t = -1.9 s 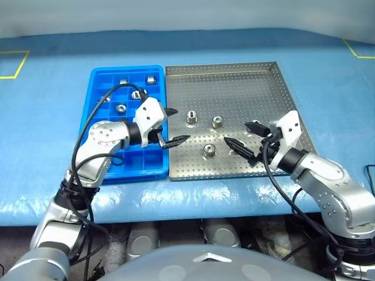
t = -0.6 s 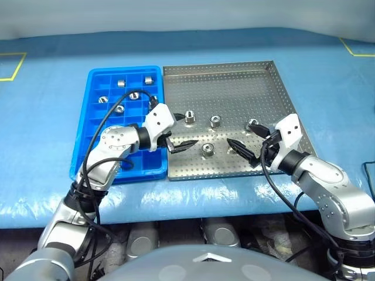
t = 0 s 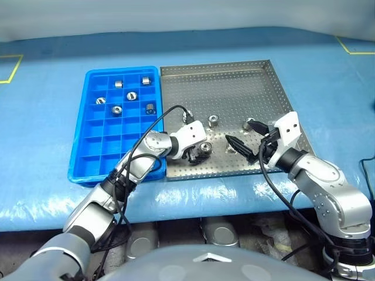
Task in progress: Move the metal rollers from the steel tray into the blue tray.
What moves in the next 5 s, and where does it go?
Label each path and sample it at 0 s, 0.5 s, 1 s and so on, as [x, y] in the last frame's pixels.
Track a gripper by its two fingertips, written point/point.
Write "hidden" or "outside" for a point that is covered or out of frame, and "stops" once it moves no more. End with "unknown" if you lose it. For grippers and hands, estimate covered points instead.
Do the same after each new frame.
metal roller: [206, 149] [207, 142] [152, 113] [106, 124] [107, 117] [113, 119] [103, 125] [96, 128] hidden hidden [92, 131]
metal roller: [187, 117] [186, 117] [189, 117] [202, 117] [204, 118] [202, 117] [192, 117] [188, 118] [190, 119] [197, 120] hidden
metal roller: [213, 121] [212, 121] [215, 121] [227, 124] [229, 125] [228, 124] [218, 122] [212, 121] [214, 122] [222, 124] [217, 123]
metal roller: [234, 145] [233, 144] [235, 146] [246, 152] [248, 153] [247, 152] [238, 147] [233, 145] [236, 146] [242, 150] [236, 147]
metal roller: [249, 124] [248, 124] [247, 124] hidden [268, 133] hidden [251, 126] [248, 124] hidden hidden [245, 124]
left gripper: [203, 139]/[210, 155] [204, 139]/[210, 147] [148, 111]/[159, 120] [103, 122]/[116, 129] [112, 113]/[127, 119] [158, 97]/[181, 108] [182, 106]/[201, 114] [186, 115]/[199, 121] [155, 104]/[165, 111] [166, 96]/[181, 107] [187, 105]/[204, 119]
right gripper: [225, 135]/[247, 122] [226, 135]/[247, 122] [219, 134]/[240, 120] [204, 132]/[222, 117] [205, 130]/[223, 115] [211, 129]/[231, 114] [220, 131]/[242, 118] [222, 127]/[247, 116] [219, 129]/[242, 118] [214, 130]/[236, 118] [221, 131]/[244, 121]

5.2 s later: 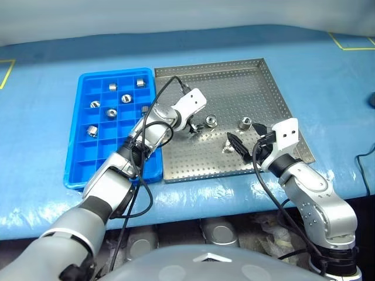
metal roller: [92, 131] [93, 131] [93, 130] hidden hidden [114, 120] [111, 122] [101, 127] [91, 132] [86, 135] [86, 135]
metal roller: hidden [186, 119] [185, 116] [152, 109] [106, 113] [96, 144] [104, 157] [96, 165] [89, 172] [84, 177] [86, 175]
metal roller: [211, 121] [213, 119] [216, 119] [218, 120] [221, 121] hidden hidden hidden hidden [209, 115] [199, 105]
metal roller: [245, 124] [246, 124] [246, 124] hidden hidden [265, 133] [263, 133] [254, 128] [244, 124] [238, 122] [241, 123]
left gripper: [189, 111]/[205, 126] [185, 115]/[196, 122] [183, 113]/[194, 119] [149, 105]/[163, 112] [102, 106]/[120, 114] [90, 136]/[109, 145] [100, 137]/[123, 150] [141, 128]/[160, 140] [182, 120]/[197, 130] [206, 111]/[216, 118] [195, 100]/[208, 108]
right gripper: [227, 132]/[252, 124] [226, 127]/[251, 118] [226, 126]/[251, 117] [220, 127]/[244, 117] [205, 134]/[226, 120] [172, 152]/[185, 127] [174, 148]/[190, 125] [191, 143]/[210, 124] [208, 139]/[230, 124] [217, 136]/[242, 123] [209, 136]/[232, 122]

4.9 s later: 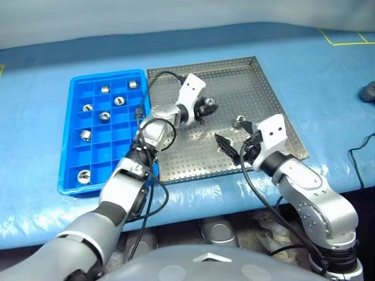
metal roller: [86, 135] hidden [108, 123] [108, 123] [106, 124] [104, 125] [103, 126] [103, 125] [106, 124] [102, 126] hidden
metal roller: [84, 177] [94, 169] [101, 162] hidden hidden hidden hidden hidden hidden hidden hidden
metal roller: [209, 104] [156, 111] [120, 128] hidden hidden hidden hidden hidden hidden hidden hidden
metal roller: [226, 143] hidden hidden [243, 152] [241, 151] [239, 150] [241, 149] [239, 150] [244, 152] [246, 151] [224, 136]
metal roller: [238, 122] [252, 126] [260, 131] hidden hidden hidden [255, 128] stops
left gripper: [206, 98]/[218, 107] [154, 106]/[167, 115] [116, 124]/[131, 130] [144, 113]/[163, 127] [174, 119]/[190, 138] [192, 135]/[204, 159] [196, 140]/[207, 164] [173, 130]/[187, 151] [171, 128]/[187, 148] [186, 130]/[200, 152] [165, 123]/[181, 143]
right gripper: [214, 134]/[238, 121] [186, 144]/[205, 124] [185, 142]/[203, 123] [202, 133]/[223, 120] [216, 130]/[239, 121] [224, 134]/[246, 128] [223, 145]/[244, 137] [210, 122]/[228, 115] [214, 125]/[233, 119] [226, 140]/[248, 135] [209, 134]/[226, 127]

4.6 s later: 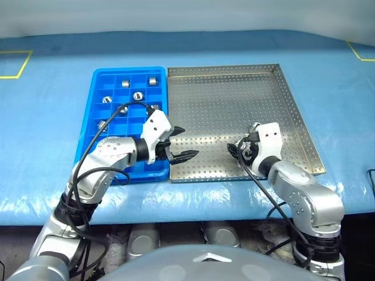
metal roller: [103, 126] hidden hidden hidden hidden [115, 121] [106, 124] [97, 128] [97, 129] hidden hidden
metal roller: hidden hidden [97, 161] [102, 159] [105, 157] hidden hidden [91, 166] [91, 166] [94, 163] [100, 159]
metal roller: [246, 151] [219, 132] [193, 114] [167, 112] [157, 118] [149, 122] [141, 124] [134, 127] hidden [138, 126] [143, 124]
metal roller: [255, 128] [257, 129] [259, 130] [264, 132] [268, 135] hidden hidden [252, 125] [241, 119] [161, 130] [137, 156]
left gripper: [185, 130]/[199, 152] [159, 121]/[176, 140] [133, 112]/[153, 129] [125, 110]/[146, 125] [134, 110]/[154, 126] [163, 116]/[183, 132] [188, 117]/[205, 136] [213, 118]/[228, 140] [198, 114]/[213, 136] [125, 96]/[147, 112] [116, 100]/[139, 115]
right gripper: [227, 144]/[247, 139] [205, 131]/[221, 124] [182, 118]/[195, 109] [166, 112]/[180, 102] [168, 109]/[185, 98] [199, 108]/[217, 99] [220, 118]/[236, 108] [240, 127]/[255, 117] [230, 120]/[244, 111] [150, 135]/[166, 125] [130, 152]/[145, 139]

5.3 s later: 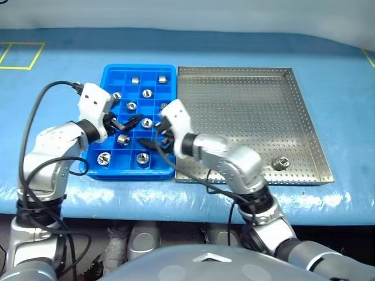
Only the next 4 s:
metal roller: hidden hidden [102, 126] [103, 125] [104, 125] [111, 122] hidden [105, 124] [103, 124]
metal roller: [104, 159] [99, 161] [97, 163] [97, 163] [98, 162] [103, 158] [104, 158] hidden hidden
metal roller: [123, 140] [118, 142] [115, 143] [115, 143] [116, 143] [122, 140] hidden hidden hidden
metal roller: [146, 123] [141, 124] [138, 125] [139, 125] [140, 125] [146, 123] [147, 123] hidden hidden
metal roller: [281, 163] [276, 159] [275, 156] [274, 153] [247, 141] [181, 129] [161, 137] hidden hidden
left gripper: [120, 101]/[143, 115] [178, 123]/[196, 144] [215, 138]/[228, 162] [212, 136]/[226, 160] [186, 128]/[203, 149] [129, 115]/[150, 130] [129, 111]/[151, 126] [162, 114]/[181, 130] [172, 114]/[190, 132]
right gripper: [138, 140]/[155, 125] [213, 145]/[231, 136] [262, 151]/[278, 144] [261, 155]/[277, 145] [235, 143]/[250, 134] [172, 133]/[186, 123] [155, 129]/[171, 118] [203, 125]/[225, 115] [215, 126]/[237, 115]

